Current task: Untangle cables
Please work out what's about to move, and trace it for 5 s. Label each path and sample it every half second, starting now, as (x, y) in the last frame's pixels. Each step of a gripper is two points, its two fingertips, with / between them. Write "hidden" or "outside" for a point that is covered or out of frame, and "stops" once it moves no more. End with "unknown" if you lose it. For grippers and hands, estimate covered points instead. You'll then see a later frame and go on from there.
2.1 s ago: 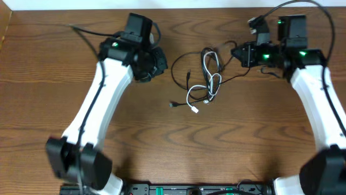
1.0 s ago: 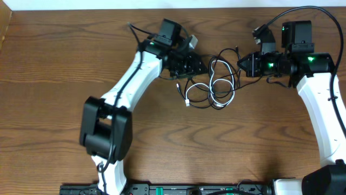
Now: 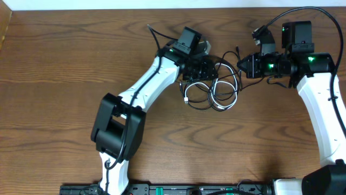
white cable: (216, 89) (215, 87) (190, 82) (166, 77) (178, 74) (181, 75) (182, 75) (204, 78) (175, 89) (169, 89) (176, 87)
black cable with large plug: (211, 83) (211, 82) (193, 76) (174, 66) (181, 61) (182, 61) (182, 61) (184, 66) (171, 72) (168, 71) (172, 64)
long black cable: (223, 81) (224, 81) (208, 81) (190, 79) (197, 75) (197, 75) (197, 75) (202, 72) (188, 74) (184, 74) (188, 73)
robot's left gripper: (208, 77)/(218, 76) (215, 83)/(216, 83) (175, 59)/(176, 59) (170, 57)/(171, 57) (181, 46)/(182, 45) (185, 42)/(185, 41) (185, 42)/(185, 41) (159, 59)/(160, 59) (146, 60)/(147, 60) (160, 51)/(161, 50) (169, 42)/(169, 42)
robot's right gripper: (238, 65)/(238, 65) (239, 65)/(239, 65) (268, 61)/(268, 61) (253, 61)/(261, 62) (203, 63)/(214, 59) (191, 64)/(200, 65) (191, 70)/(192, 70) (231, 67)/(231, 67) (295, 42)/(295, 42) (241, 51)/(252, 52) (193, 62)/(204, 62)

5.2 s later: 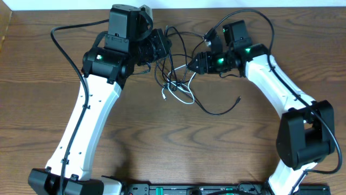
white cable: (179, 86) (179, 85) (185, 86) (202, 82) (192, 91) (192, 91) (191, 92) (190, 93) (192, 88) (196, 86) (198, 87)
black cable with large plug: (174, 61) (174, 61) (177, 62) (184, 70) (182, 77) (184, 77) (179, 81) (174, 84) stops
long black cable: (189, 73) (189, 73) (194, 75) (202, 74) (196, 76) (196, 76) (193, 79) (189, 81) (189, 81) (191, 82) (193, 82)
robot's left gripper: (169, 43)/(169, 42) (168, 43)/(169, 43) (165, 45)/(166, 44) (151, 63)/(152, 62) (150, 69)/(151, 68) (155, 68)/(157, 67) (153, 70)/(167, 66) (157, 69)/(176, 63) (163, 71)/(182, 67) (167, 67)/(186, 64) (168, 64)/(186, 61)
robot's right gripper: (188, 67)/(199, 68) (190, 70)/(200, 72) (199, 77)/(199, 77) (252, 48)/(252, 48) (294, 42)/(296, 43) (231, 57)/(242, 60) (207, 67)/(213, 69) (200, 73)/(202, 73) (200, 69)/(200, 69) (220, 35)/(220, 35) (272, 5)/(272, 5)

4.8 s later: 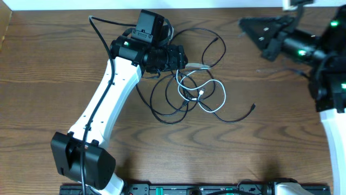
white cable: (198, 87) (198, 87) (198, 87) (195, 86) (191, 82) (191, 76) (196, 68) (196, 86) (196, 92) stops
long black cable: (193, 82) (193, 82) (193, 82) (190, 82) (186, 83) stops
robot's left gripper: (168, 64)/(186, 61) (154, 62)/(171, 56) (124, 62)/(140, 52) (123, 65)/(139, 54) (123, 65)/(139, 54) (125, 66)/(141, 55) (145, 73)/(162, 65) (156, 82)/(171, 76) (151, 80)/(166, 76) stops
robot's right gripper: (244, 21)/(244, 21) (256, 28)/(260, 29) (189, 65)/(198, 65) (168, 82)/(177, 79) (164, 83)/(165, 82) (176, 65)/(176, 65) (219, 21)/(219, 21) (240, 17)/(240, 17) (215, 57)/(224, 57) (206, 78)/(217, 75) (204, 87)/(208, 85)

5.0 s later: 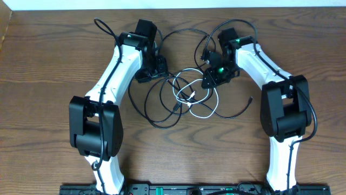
white cable: (196, 92) (195, 88) (226, 34) (254, 24) (309, 17) (335, 25) (336, 36) stops
black cable with large plug: (170, 87) (170, 87) (183, 82) stops
long black cable: (187, 83) (187, 83) (195, 79) stops
robot's left gripper: (151, 79)/(166, 75) (151, 78)/(166, 74) (151, 78)/(166, 74) (151, 78)/(166, 74) (151, 78)/(166, 74) (151, 78)/(166, 74) (152, 76)/(167, 73) (146, 52)/(162, 48) (118, 52)/(134, 44) stops
robot's right gripper: (204, 87)/(209, 84) (203, 74)/(203, 74) (239, 19)/(239, 19) outside outside outside (343, 7)/outside (296, 11)/(313, 25) (212, 36)/(231, 37) (189, 64)/(204, 61) (187, 63)/(201, 65)

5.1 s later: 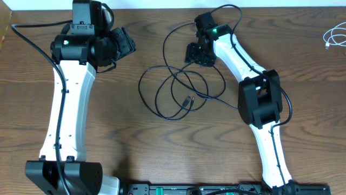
black cable with large plug: (183, 82) (182, 82) (181, 81) (194, 78) (241, 67) (257, 75) (257, 75) (257, 75) (247, 74) (224, 71) (169, 62)
long black cable: (195, 79) (192, 76) (190, 72) (207, 65) (257, 61) (258, 63) (258, 63) (258, 63) (255, 62) (248, 61) (230, 58)
robot's left gripper: (117, 52)/(133, 43) (118, 54)/(133, 46) (118, 56)/(133, 47) (118, 57)/(134, 48) (140, 64)/(156, 59) (179, 64)/(193, 62) (197, 70)/(211, 70) (197, 70)/(210, 71) (204, 71)/(205, 71) (157, 60)/(158, 60) (85, 42)/(86, 41)
robot's right gripper: (186, 60)/(199, 63) (183, 54)/(192, 56) (184, 60)/(184, 60) outside outside outside outside outside outside outside (309, 2)/(309, 2)

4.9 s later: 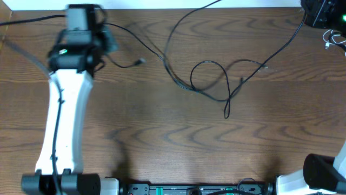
black cable with large plug: (173, 61) (154, 64) (154, 65) (149, 60) (146, 59) (146, 65) (146, 71) (146, 64) (147, 48) (149, 48) (159, 43)
long black cable: (230, 58) (232, 58) (201, 73) (194, 74) (189, 75) (188, 75) (187, 76) (187, 76) (189, 75) (192, 76) (203, 77)
robot's left gripper: (95, 40)/(96, 40) (75, 47)/(77, 46) (85, 30)/(86, 29) (83, 0)/outside outside outside (95, 11)/(96, 10) (120, 18)/(120, 18) outside outside (121, 13)/(123, 10)
robot's right gripper: (305, 1)/(305, 1) (324, 12)/(324, 12) (260, 24)/(277, 23) (227, 26)/(243, 19) (179, 51)/(189, 42) (136, 58)/(141, 44) (137, 52)/(137, 52) (172, 23)/(175, 22) (141, 51)/(149, 40) (142, 45)/(142, 45) (195, 32)/(195, 32)

